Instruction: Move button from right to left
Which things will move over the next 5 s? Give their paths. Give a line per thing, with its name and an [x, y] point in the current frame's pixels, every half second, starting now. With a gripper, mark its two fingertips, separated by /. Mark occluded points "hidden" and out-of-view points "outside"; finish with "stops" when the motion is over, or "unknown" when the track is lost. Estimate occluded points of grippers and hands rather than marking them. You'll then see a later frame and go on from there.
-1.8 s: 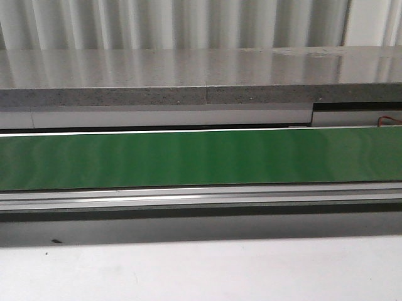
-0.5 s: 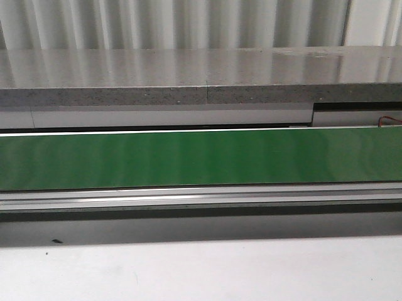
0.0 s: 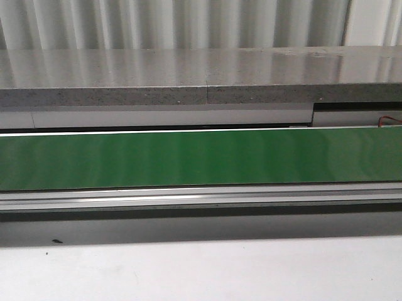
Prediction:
push button with yellow cap and blue base: hidden hidden hidden hidden hidden hidden hidden hidden [401, 128] [385, 131] [365, 135]

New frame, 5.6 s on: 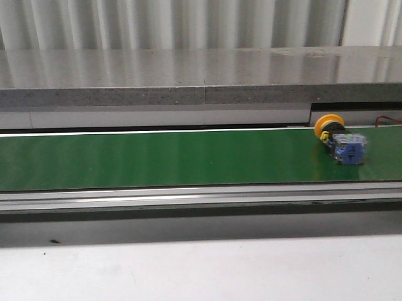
push button with yellow cap and blue base: [341, 140] [305, 141] [276, 141] [246, 142] [217, 143] [188, 143] [160, 145] [132, 146] [116, 131] [92, 101] [2, 51]
robot's left gripper: outside outside outside outside outside [57, 114]/[100, 99] [109, 151]/[155, 141] [111, 177]/[156, 172] [98, 183]/[125, 183] [84, 133]/[109, 131] outside

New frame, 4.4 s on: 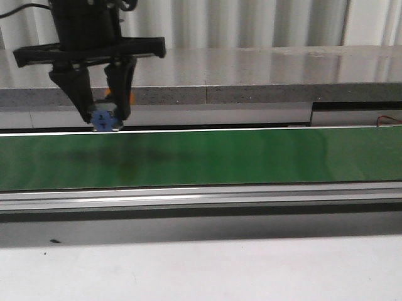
push button with yellow cap and blue base: [109, 110] [19, 61] hidden hidden hidden hidden hidden hidden hidden hidden hidden
robot's left gripper: [98, 143]/[124, 142] outside/[18, 99] outside outside outside outside outside outside outside outside outside

